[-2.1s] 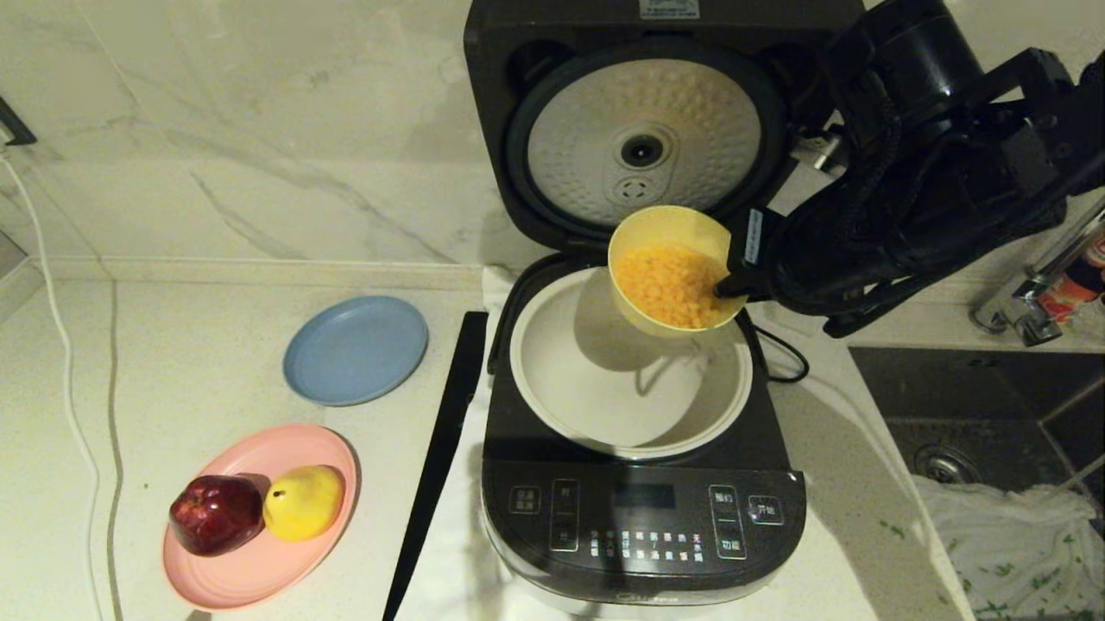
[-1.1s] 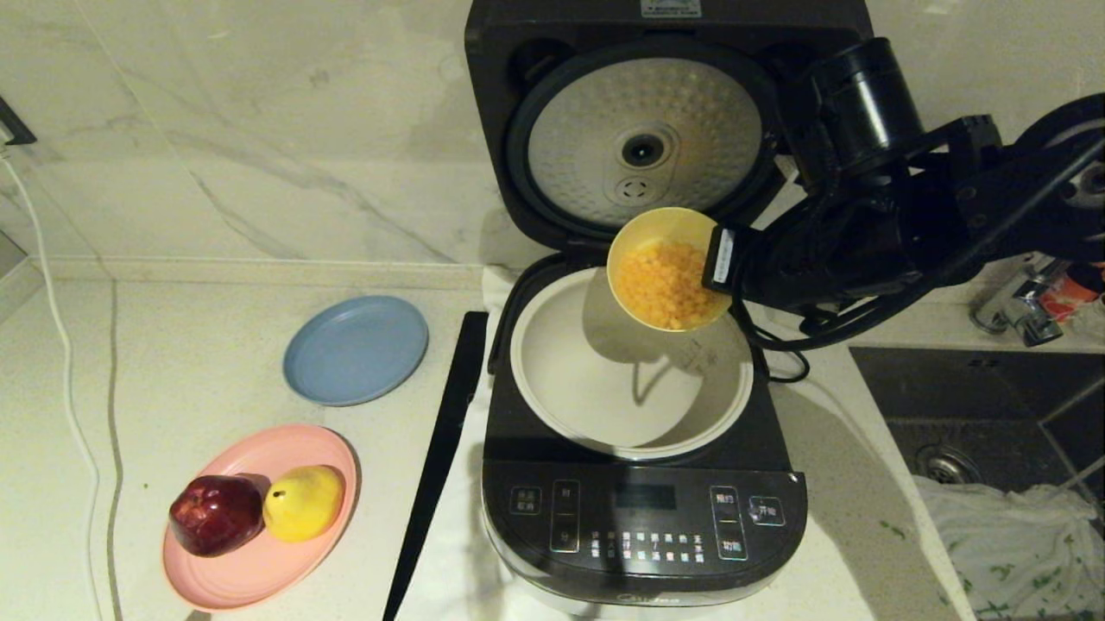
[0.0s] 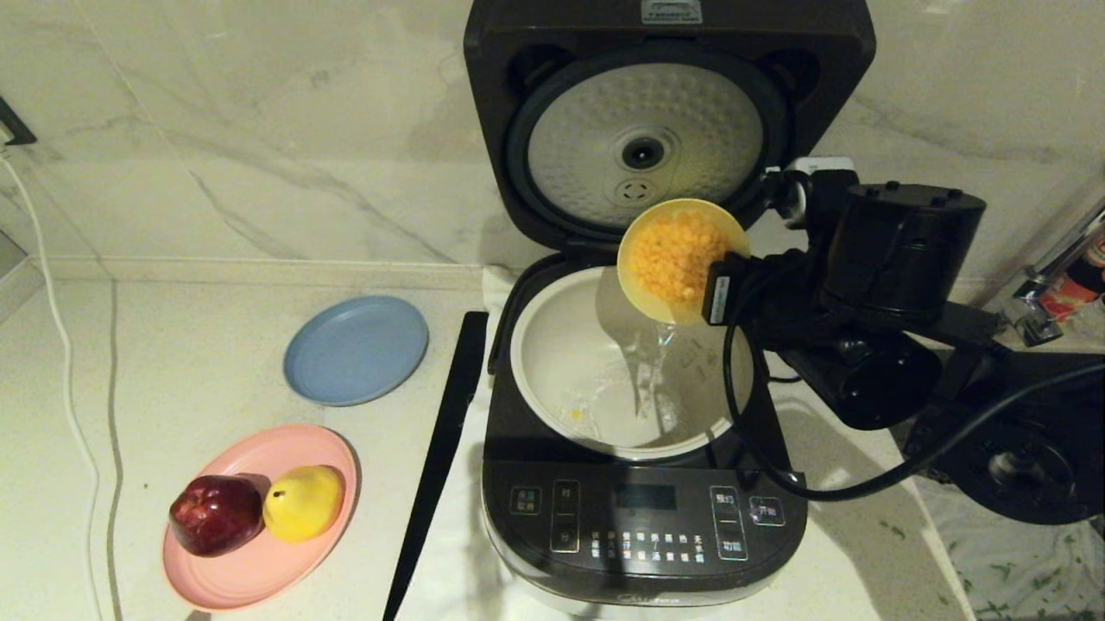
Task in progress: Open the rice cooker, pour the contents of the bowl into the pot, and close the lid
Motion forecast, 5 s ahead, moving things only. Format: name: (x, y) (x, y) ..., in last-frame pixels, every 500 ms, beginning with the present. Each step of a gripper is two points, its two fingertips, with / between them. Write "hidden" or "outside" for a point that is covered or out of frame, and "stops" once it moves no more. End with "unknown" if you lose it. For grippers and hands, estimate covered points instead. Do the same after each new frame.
yellow bowl: (684, 262) (678, 252) (651, 259) (647, 263) (643, 266) (641, 272) (641, 278) (640, 279) (646, 265) (650, 258) (640, 282)
robot's right gripper: (726, 257)/(728, 257) (722, 247)/(724, 247) (695, 239)/(697, 239) (685, 256)/(687, 255) (685, 248)/(686, 248) (685, 251)/(687, 251) (686, 260)/(688, 259) (684, 263)/(686, 262) (697, 226)/(700, 226) (700, 241)/(703, 241) (685, 275)/(688, 275)

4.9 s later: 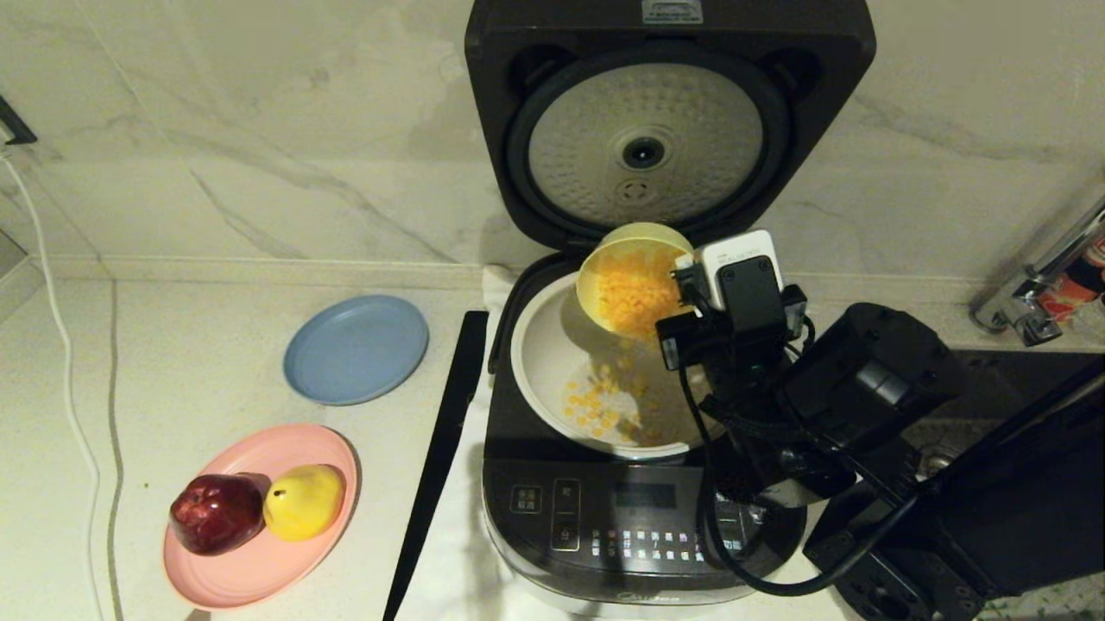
yellow bowl: (639, 283) (643, 280) (647, 277) (648, 273) (647, 268) (646, 263) (660, 235) (674, 236) (695, 267) (786, 297) (909, 318)
robot's right gripper: (687, 267)/(690, 266) (695, 255)/(697, 254) (702, 245)/(704, 244) (702, 248)/(704, 248) (700, 257)/(703, 256) (698, 254)/(700, 253) (718, 216)/(721, 215) (719, 222)/(722, 222) (734, 271)/(736, 271) (817, 306)/(819, 307) (942, 330)/(944, 331)

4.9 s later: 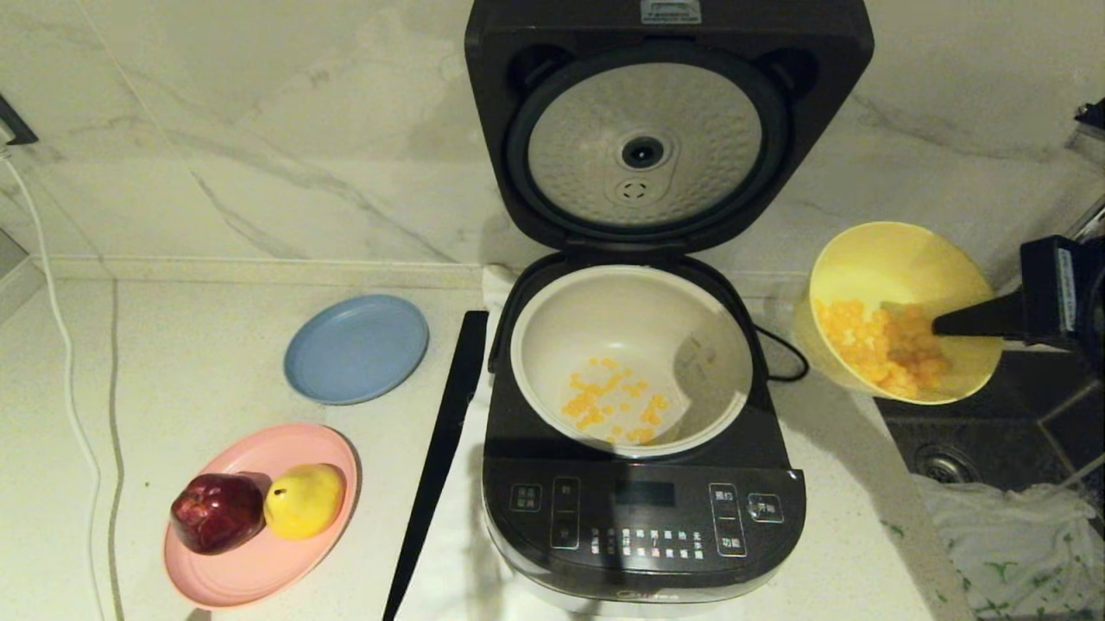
yellow bowl: (900, 312) (970, 356) (1040, 400) (1103, 442) hidden hidden hidden hidden hidden hidden hidden
robot's right gripper: (927, 326)/(929, 326) (1037, 385)/(1039, 386) (1084, 431)/(1086, 433) outside outside outside outside outside outside stops

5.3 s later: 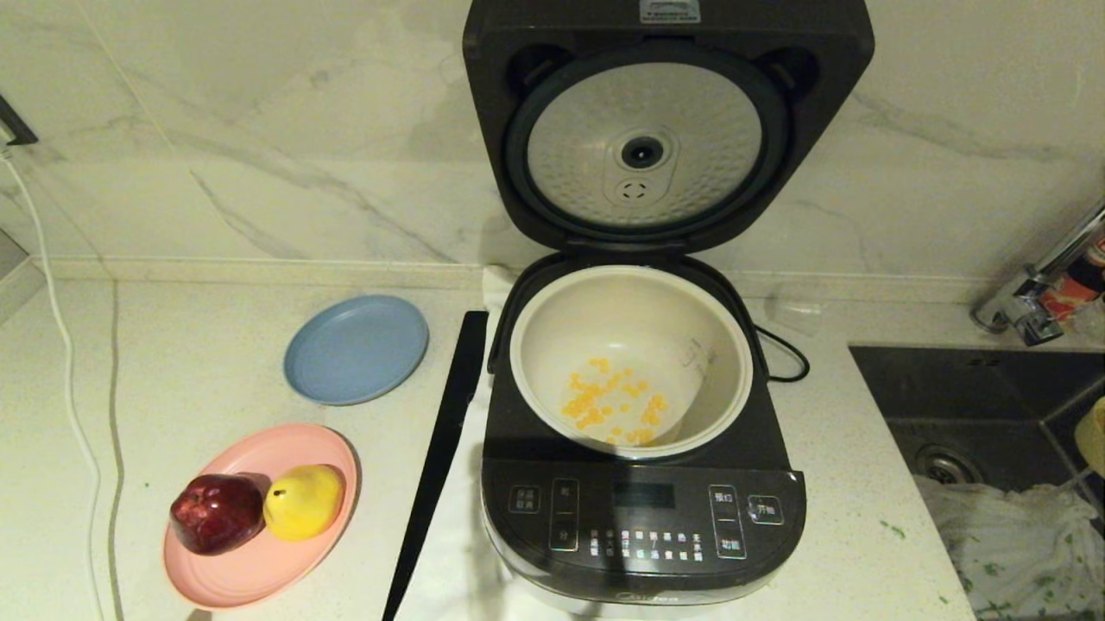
yellow bowl: (1103, 438) (1079, 433) (1008, 416) (948, 389) (887, 363) (825, 335) (744, 290) (684, 298) (668, 292) (654, 290) (649, 286)
robot's right gripper: outside (1097, 460)/(1098, 462) (1035, 447)/(1036, 448) (989, 457)/(991, 458) (920, 431)/(921, 432) (858, 354)/(860, 355) (780, 308)/(782, 309) (722, 314)/(724, 315) (704, 305)/(706, 305) (697, 298)/(699, 299) (688, 291)/(690, 291)

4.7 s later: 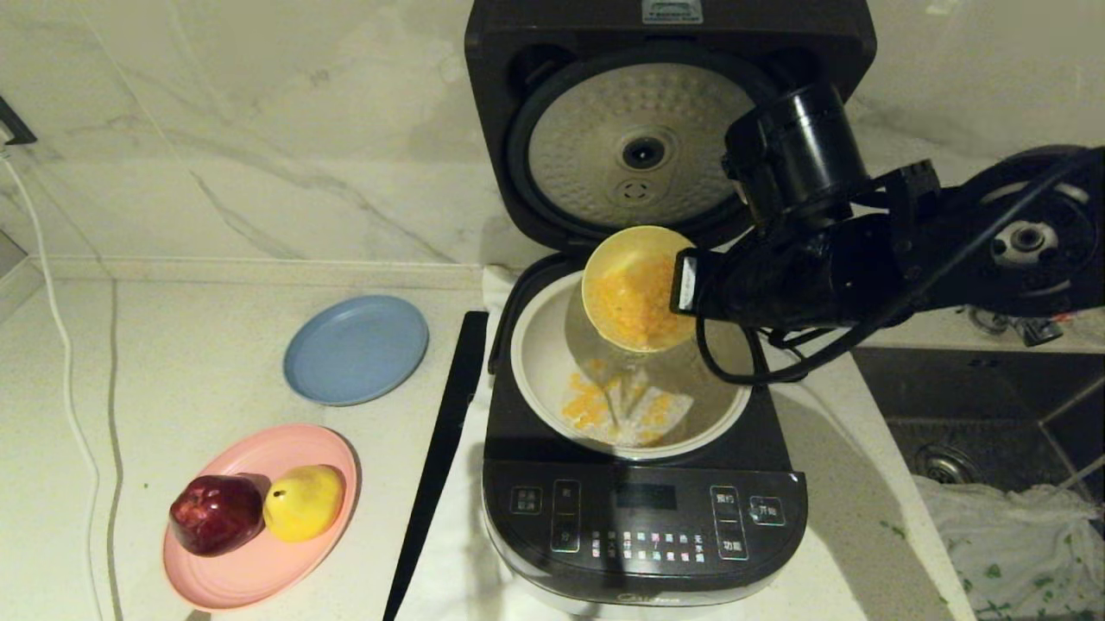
yellow bowl: (646, 290) (652, 282) (659, 262) (656, 249) (652, 241) (650, 248) stops
robot's right gripper: (689, 296)/(691, 296) (695, 284)/(697, 284) (706, 248)/(708, 248) (702, 233)/(704, 233) (697, 228)/(699, 227) (695, 230)/(697, 229) (695, 227)/(697, 227) (702, 210)/(704, 210) (692, 230)/(694, 229) stops

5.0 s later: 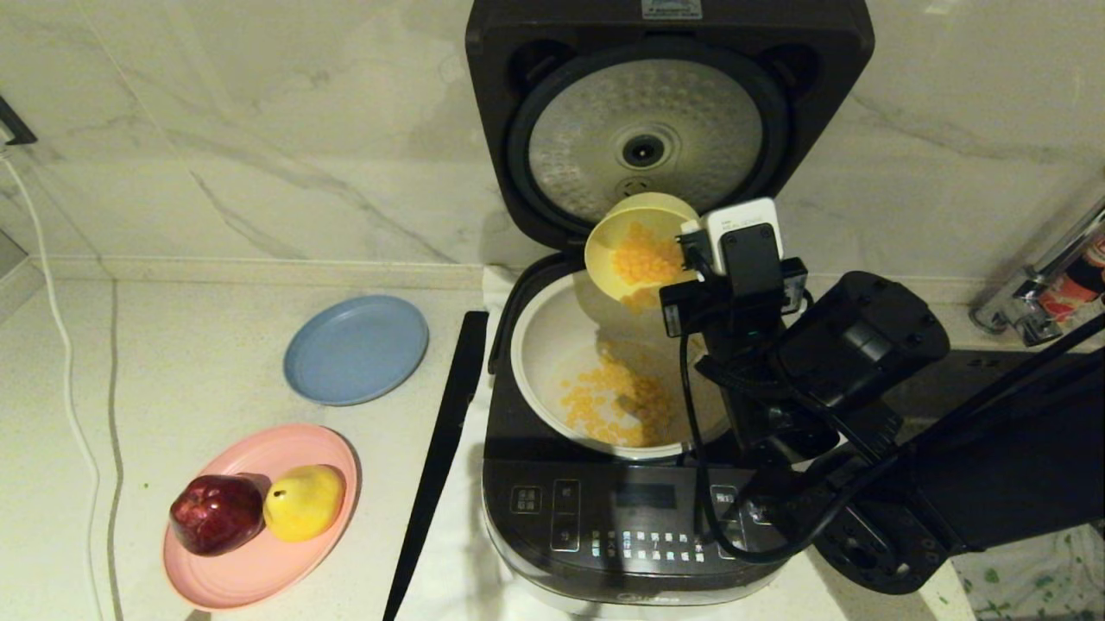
yellow bowl: (647, 250) (647, 252) (647, 257) (661, 248) (685, 230) (772, 268) (937, 317) (1095, 362) hidden hidden hidden
robot's right gripper: (697, 235)/(699, 235) (696, 237)/(698, 237) (695, 243)/(697, 242) (712, 228)/(715, 228) (732, 223)/(734, 223) (794, 265)/(796, 266) (967, 335)/(969, 336) outside outside outside outside

